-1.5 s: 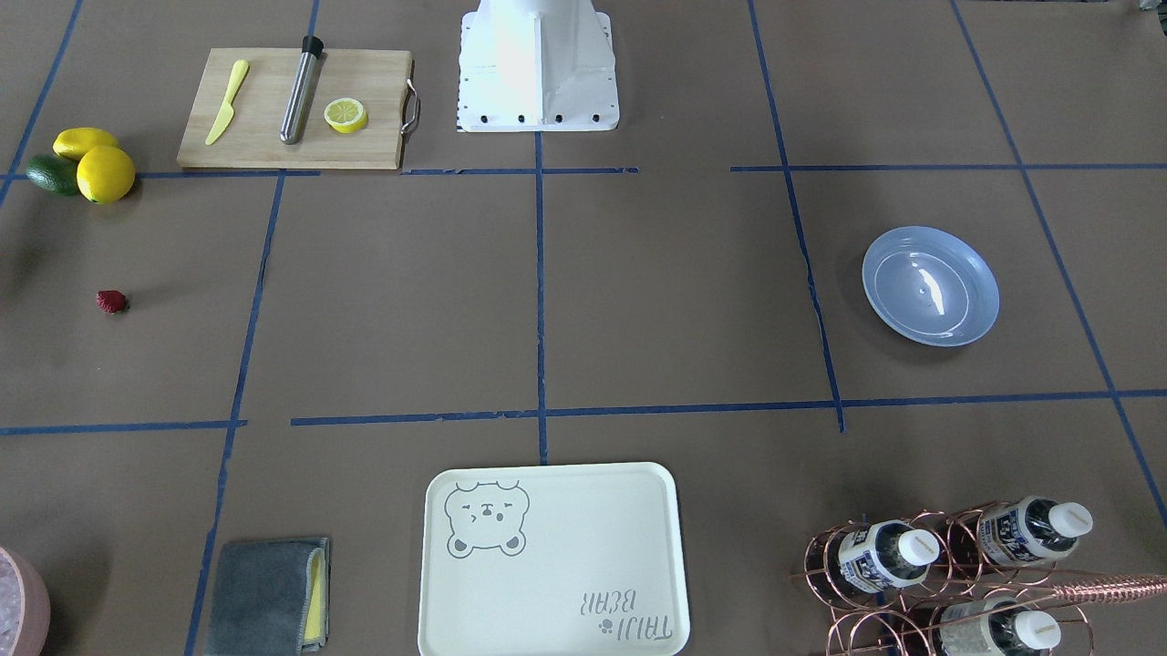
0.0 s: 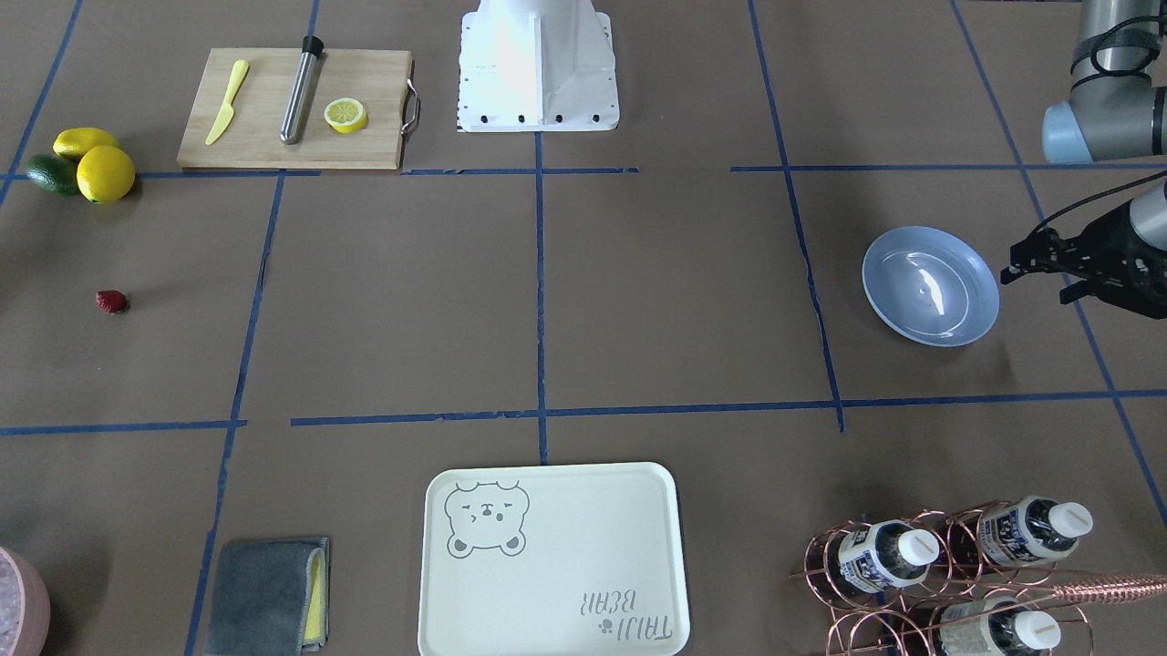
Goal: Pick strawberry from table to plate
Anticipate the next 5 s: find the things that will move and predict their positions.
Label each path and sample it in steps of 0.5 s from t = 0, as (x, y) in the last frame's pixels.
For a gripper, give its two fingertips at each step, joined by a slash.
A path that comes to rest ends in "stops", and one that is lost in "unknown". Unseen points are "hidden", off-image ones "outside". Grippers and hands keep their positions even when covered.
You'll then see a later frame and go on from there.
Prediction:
blue plate: (930, 286) (930, 286) (926, 283) (908, 273) (891, 262) (842, 258) (726, 266) (610, 274) (539, 280) stops
robot's left gripper: (1059, 298)/(1003, 279) (1033, 308)/(983, 290) (1017, 308)/(973, 291) (1000, 305)/(980, 297) (978, 298)/(976, 297) (926, 269)/(923, 268) (789, 262)/(787, 261) (625, 265)/(623, 265) (603, 276)/(601, 275) (602, 277)/(599, 277) (613, 278)/(592, 277)

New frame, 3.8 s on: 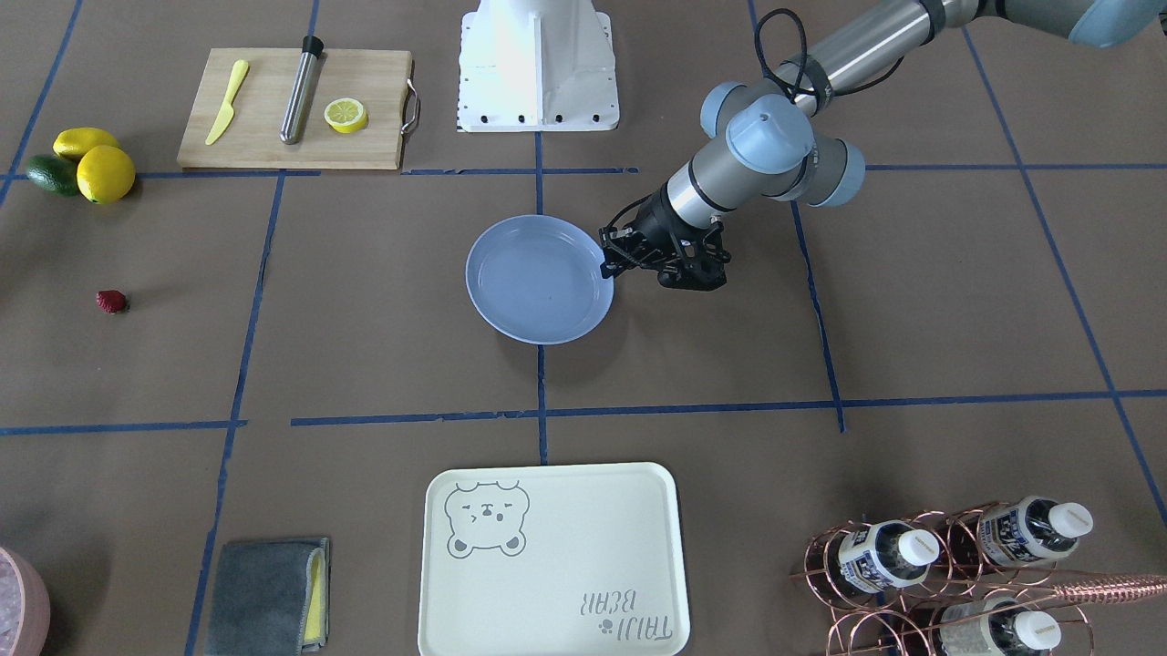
red strawberry: (111, 301) (111, 301) (111, 301) (111, 301) (111, 301) (111, 301) (111, 301) (111, 301) (111, 301) (144, 296) (258, 282)
robot's left gripper: (606, 274)/(604, 273) (602, 277)/(599, 277) (604, 277)/(599, 277) (625, 279)/(584, 274) (626, 276)/(584, 269) (626, 275)/(584, 268) (626, 275)/(584, 268) (627, 275)/(584, 268) (632, 274)/(589, 267) stops
robot's right gripper: outside outside outside outside (45, 260)/outside (121, 280)/(55, 287) (143, 294)/(82, 297) (144, 301)/(87, 303) (138, 304)/(97, 305) (144, 301)/(122, 302) (293, 296)/(273, 298)

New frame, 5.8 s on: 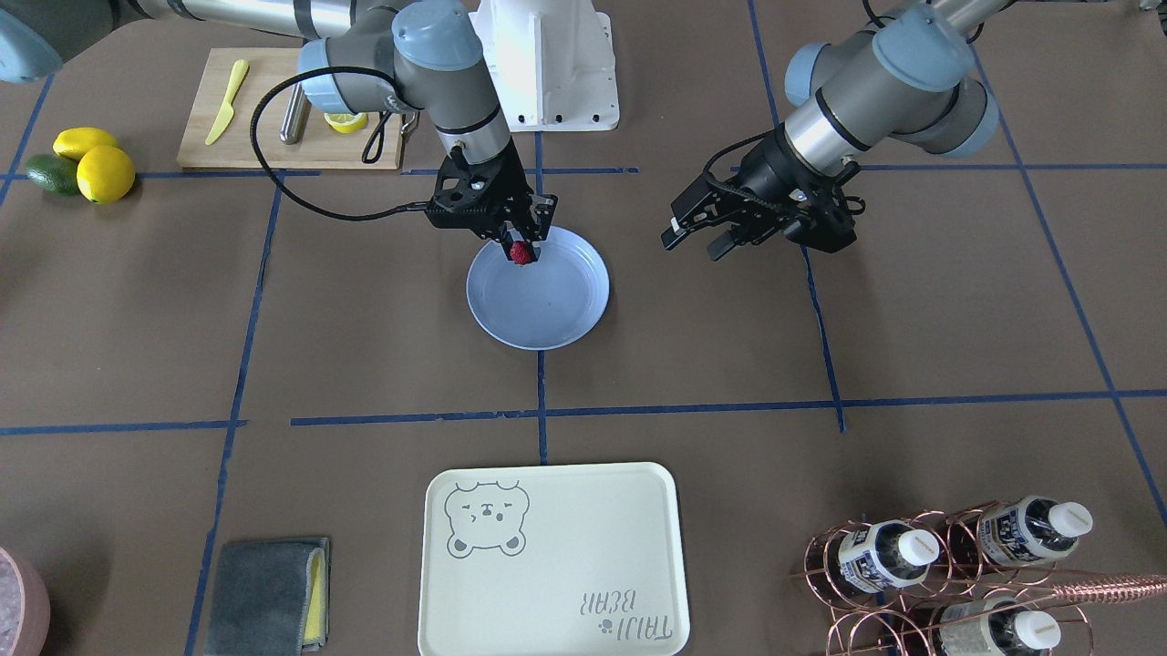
red strawberry: (522, 251) (528, 264) (534, 276) (534, 284) stops
robot's left gripper: (706, 256)/(663, 245) (722, 255)/(678, 243) (723, 253)/(678, 241) (725, 257)/(680, 246) (725, 258)/(680, 247) (728, 257)/(683, 246) (792, 263)/(747, 249) (949, 266)/(896, 247) (1119, 253)/(1058, 229) (1165, 240)/(1107, 219) outside/(1144, 196)
robot's right gripper: (534, 258)/(513, 258) (549, 274)/(528, 273) (547, 282)/(526, 281) (546, 292)/(526, 290) (553, 292)/(519, 288) (565, 276)/(505, 271) (461, 236)/(398, 233) (251, 221)/(180, 222) (33, 207)/outside outside outside

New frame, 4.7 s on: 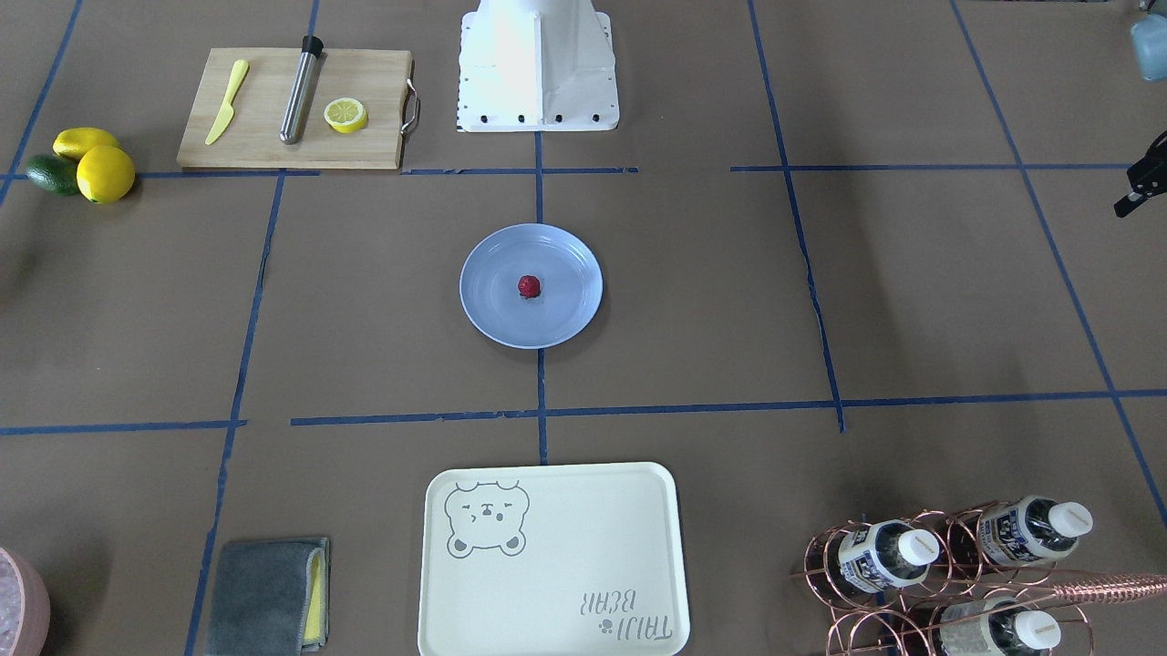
robot's left gripper: outside/(1121, 214) outside/(1160, 190) outside outside outside outside outside stops

